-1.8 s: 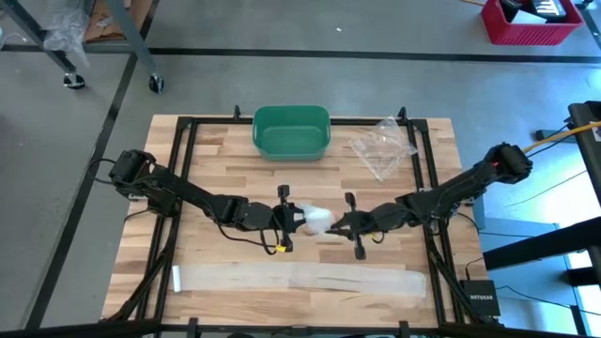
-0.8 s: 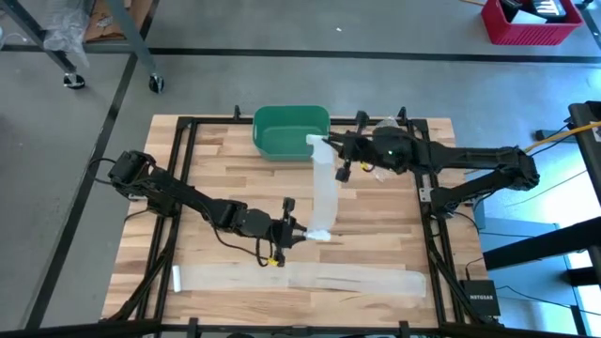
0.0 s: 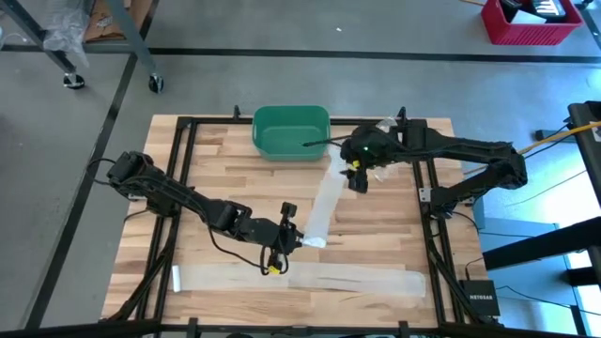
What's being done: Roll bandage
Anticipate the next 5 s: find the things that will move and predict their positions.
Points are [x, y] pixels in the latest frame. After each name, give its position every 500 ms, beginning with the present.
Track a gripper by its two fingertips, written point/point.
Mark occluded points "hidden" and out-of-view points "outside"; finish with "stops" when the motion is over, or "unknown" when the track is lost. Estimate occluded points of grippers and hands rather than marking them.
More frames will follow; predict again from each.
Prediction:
white gauze bandage: [325, 199] [323, 214] [309, 207] [295, 200] [294, 205] [297, 214] [299, 217] [301, 203] [297, 203] stops
robot's left gripper: [309, 238]/[308, 242] [308, 237]/[307, 241] [302, 210]/[302, 214] [295, 186]/[296, 190] [296, 191]/[296, 196] [297, 202]/[297, 207] [293, 230]/[291, 235] [295, 194]/[296, 198] [296, 192]/[297, 197] [297, 196]/[297, 201] [297, 198]/[298, 202]
robot's right gripper: [341, 173]/[344, 156] [349, 186]/[351, 169] [335, 201]/[335, 182] [325, 199]/[325, 179] [305, 205]/[305, 185] [303, 202]/[303, 199] [308, 179]/[308, 179] [305, 192]/[305, 191] [306, 203]/[305, 188] [300, 205]/[299, 191] [296, 214]/[293, 203]

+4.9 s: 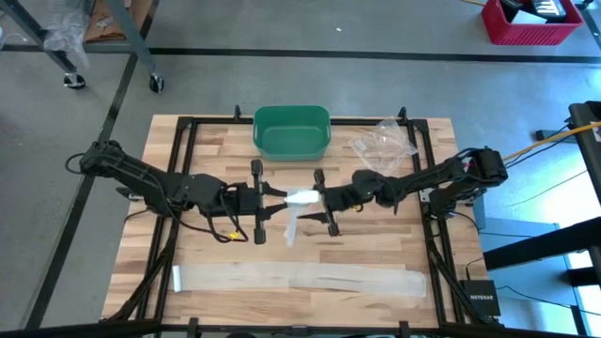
white gauze bandage: [298, 208] [295, 202] [294, 202] [299, 214] [297, 228] [297, 207] [298, 194] [298, 194] [297, 197] [299, 207] [302, 213]
robot's left gripper: [297, 198]/[298, 202] [288, 203]/[288, 208] [285, 181]/[287, 186] [287, 182]/[287, 187] [290, 200]/[290, 204] [298, 218]/[298, 222] [299, 212]/[299, 215] stops
robot's right gripper: [296, 216]/[293, 203] [294, 205]/[294, 205] [299, 230]/[299, 229] [307, 258]/[307, 258] [296, 222]/[296, 221] [287, 169]/[288, 165] [284, 177]/[287, 161] [291, 183]/[293, 167] [294, 188]/[294, 171] [309, 195]/[307, 178] [327, 216]/[325, 200]

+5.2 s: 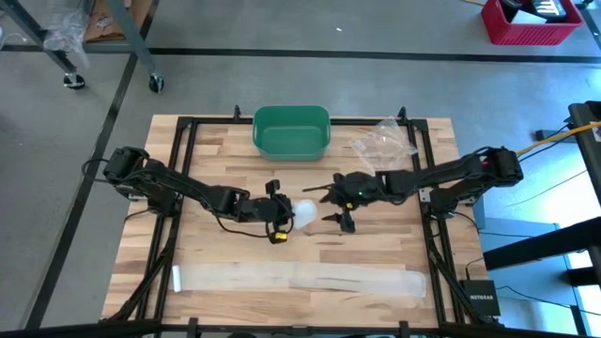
white gauze bandage: [302, 213] [303, 213] [304, 213] [306, 211] [309, 201] [310, 204] [316, 205] [313, 212] [301, 244] [308, 223] [310, 203]
robot's left gripper: [298, 210]/[298, 213] [299, 209]/[299, 213] [300, 210]/[300, 213] [300, 213]/[300, 216] [299, 225]/[298, 228] [294, 256]/[292, 259] [294, 252]/[292, 256] [297, 250]/[295, 254] [298, 248]/[297, 252] [307, 208]/[307, 213] [307, 203]/[307, 208]
robot's right gripper: [322, 219]/[320, 203] [317, 213]/[317, 203] [312, 218]/[311, 211] [314, 224]/[314, 224] [314, 178]/[315, 178] [318, 156]/[321, 147] [333, 166]/[337, 149] [334, 173]/[336, 155] [339, 187]/[339, 170] [337, 202]/[334, 182] [321, 207]/[318, 187]

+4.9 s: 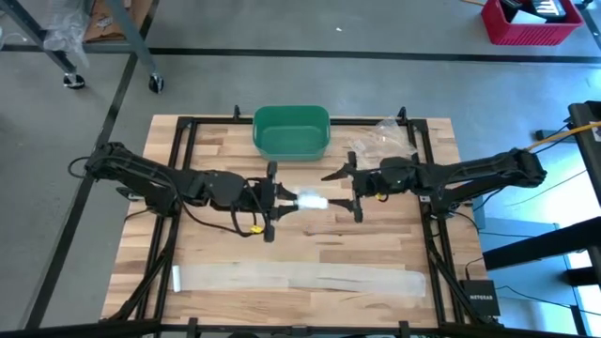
white gauze bandage: [311, 200] [306, 213] [301, 207] [303, 199] [301, 200] [302, 199] [299, 195] [293, 191] [292, 197] [291, 205] [291, 204]
robot's left gripper: [307, 202]/[307, 207] [307, 204]/[306, 208] [302, 196]/[302, 201] [302, 191]/[303, 196] [301, 186]/[301, 191] [301, 186]/[301, 191] [300, 186]/[301, 191] [283, 183]/[284, 188] [289, 192]/[290, 197] stops
robot's right gripper: [323, 202]/[321, 182] [313, 214]/[309, 195] [317, 211]/[315, 192] [306, 218]/[303, 200] [306, 222]/[303, 204] [310, 228]/[305, 210] [304, 222]/[303, 213] [310, 215]/[310, 215] [316, 218]/[315, 204] [306, 223]/[305, 207] [301, 223]/[299, 213]

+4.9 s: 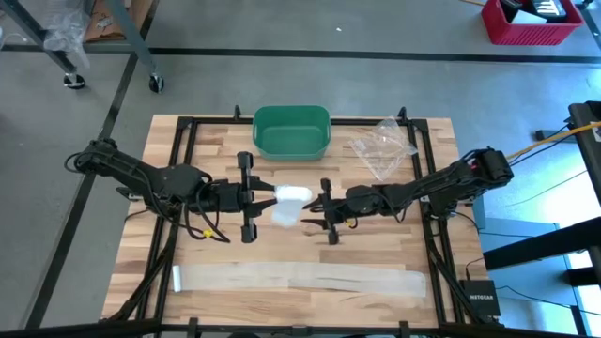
white gauze bandage: [291, 204] [290, 205] [289, 206] [287, 207] [268, 207] [267, 204] [276, 197] [284, 192] [288, 195] [287, 198] [287, 207]
robot's left gripper: [290, 192]/[290, 197] [289, 192]/[290, 197] [289, 193]/[290, 198] [283, 197]/[283, 203] [245, 199]/[246, 206] [268, 186]/[269, 192] [280, 178]/[281, 182] [283, 181]/[284, 186] [291, 184]/[292, 188] [291, 186]/[292, 190] [279, 204]/[279, 209]
robot's right gripper: [301, 220]/[300, 210] [298, 222]/[297, 213] [294, 221]/[293, 216] [296, 220]/[296, 219] [297, 214]/[297, 213] [308, 208]/[309, 196] [311, 192]/[311, 175] [292, 197]/[292, 181] [286, 197]/[287, 183] [283, 194]/[284, 188] [295, 190]/[295, 189]

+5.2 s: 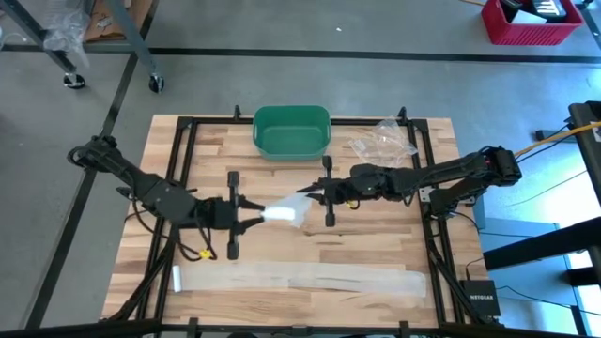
white gauze bandage: [287, 210] [286, 210] [282, 208] [283, 208] [290, 208] [297, 207] [298, 203] [299, 189] [294, 180] [290, 183] [291, 187]
robot's left gripper: [274, 213]/[274, 218] [281, 198]/[281, 203] [281, 197]/[281, 202] [281, 196]/[282, 201] [279, 185]/[280, 190] [283, 174]/[285, 179] [293, 185]/[293, 189] [297, 195]/[297, 198] [295, 189]/[296, 193] [288, 187]/[289, 191] [288, 187]/[289, 191]
robot's right gripper: [297, 192]/[297, 191] [293, 204]/[292, 197] [289, 219]/[286, 205] [278, 215]/[278, 206] [291, 231]/[291, 231] [297, 246]/[297, 246] [292, 214]/[292, 213] [286, 157]/[286, 156] [279, 150]/[281, 141] [275, 164]/[280, 152] [280, 163]/[287, 152]

